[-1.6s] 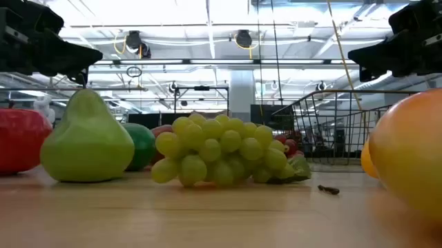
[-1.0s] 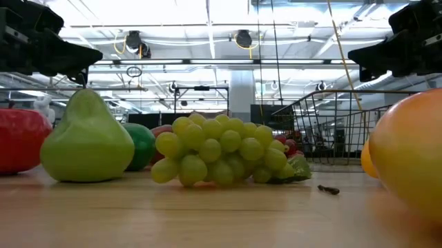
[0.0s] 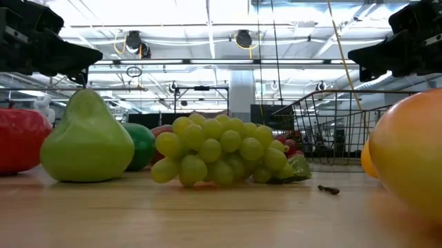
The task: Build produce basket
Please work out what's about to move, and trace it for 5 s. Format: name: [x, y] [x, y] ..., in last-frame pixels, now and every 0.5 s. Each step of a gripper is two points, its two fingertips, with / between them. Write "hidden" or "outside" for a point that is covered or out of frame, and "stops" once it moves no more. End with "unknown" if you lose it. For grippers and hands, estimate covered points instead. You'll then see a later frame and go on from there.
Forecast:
robot's left gripper: [102, 56]/[99, 54] [102, 56]/[99, 54] [102, 56]/[99, 54] [102, 56]/[99, 54] [102, 56]/[99, 54] [102, 56]/[99, 54] [102, 56]/[99, 54] [102, 56]/[99, 54] [102, 56]/[99, 54] [102, 53]/[99, 52] [96, 8]/[93, 6]
robot's right gripper: [350, 54]/[350, 54] [350, 54]/[350, 54] [350, 54]/[350, 54] [350, 54]/[350, 54] [350, 54]/[350, 54] [349, 48]/[349, 48] [350, 3]/[350, 3] outside outside outside outside

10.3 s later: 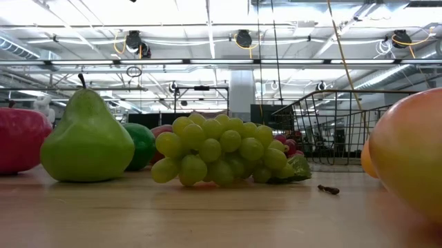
dark red apple: hidden hidden hidden [306, 1] [303, 29] [328, 68] [323, 84] [324, 105] [326, 114] [332, 122] [336, 127]
robot's right gripper: outside outside outside/[378, 14] outside/[302, 13] [297, 17]/[300, 41] [320, 65]/[328, 72] [313, 84]/[325, 86] [316, 108]/[328, 106] [319, 116]/[330, 112] [326, 126]/[336, 121] [331, 130]/[340, 123]

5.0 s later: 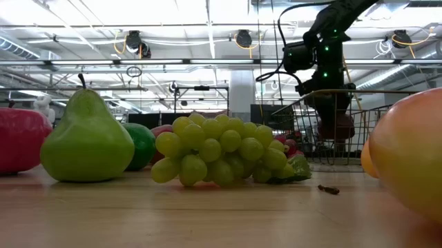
dark red apple: [336, 127] [318, 143] [321, 145] [323, 147] stops
robot's left gripper: outside outside outside outside [96, 34]/[87, 27] [34, 76]/[11, 71] [24, 100]/outside [26, 112]/outside [18, 113]/[11, 113] [44, 109]/[33, 110] [43, 110]/[26, 110]
robot's right gripper: [331, 130]/[340, 123] [326, 128]/[336, 120] [295, 73]/[307, 76] [290, 11]/[297, 30] [291, 6]/[296, 22] [290, 3]/[295, 20] stops

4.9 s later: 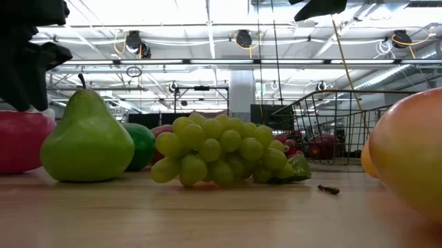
bright red apple: [18, 141] [17, 141] [17, 141] [17, 141] [45, 111] [115, 36] [161, 10] [187, 15] [196, 18] [199, 23] [224, 28]
robot's left gripper: [44, 110]/[27, 110] [42, 107]/[24, 106] [39, 95]/[22, 93] [32, 118]/[18, 117] [53, 70]/[52, 70] outside outside outside outside outside outside
robot's right gripper: [290, 3]/[295, 20] [290, 3]/[295, 20] [290, 4]/[295, 20] [290, 4]/[295, 20] [282, 2]/[287, 21] outside/[233, 0] outside outside/[206, 4] outside/[202, 18] [194, 1]/[203, 25] [214, 14]/[225, 33]

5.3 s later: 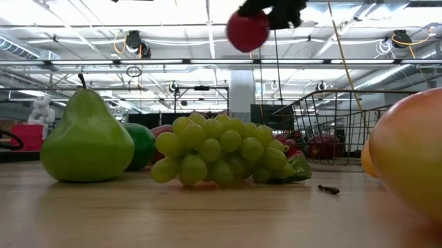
bright red apple: [248, 30] [295, 54] [314, 88] [317, 116] [318, 125] [331, 134] [350, 143] [347, 143] stops
robot's left gripper: outside [153, 3]/outside [155, 1]/outside outside outside outside [155, 15]/[153, 10] [173, 60]/[174, 59] [196, 84]/[196, 82] [198, 126]/[198, 126] [193, 132]/[193, 132]
robot's right gripper: [241, 15]/[253, 31] [283, 47]/[299, 52] [304, 84]/[321, 85] [306, 113]/[322, 117] [305, 116]/[322, 119] [299, 97]/[314, 105] [288, 49]/[299, 66] [285, 22]/[294, 42] [285, 25]/[294, 42] [285, 29]/[294, 45] [286, 29]/[294, 45]

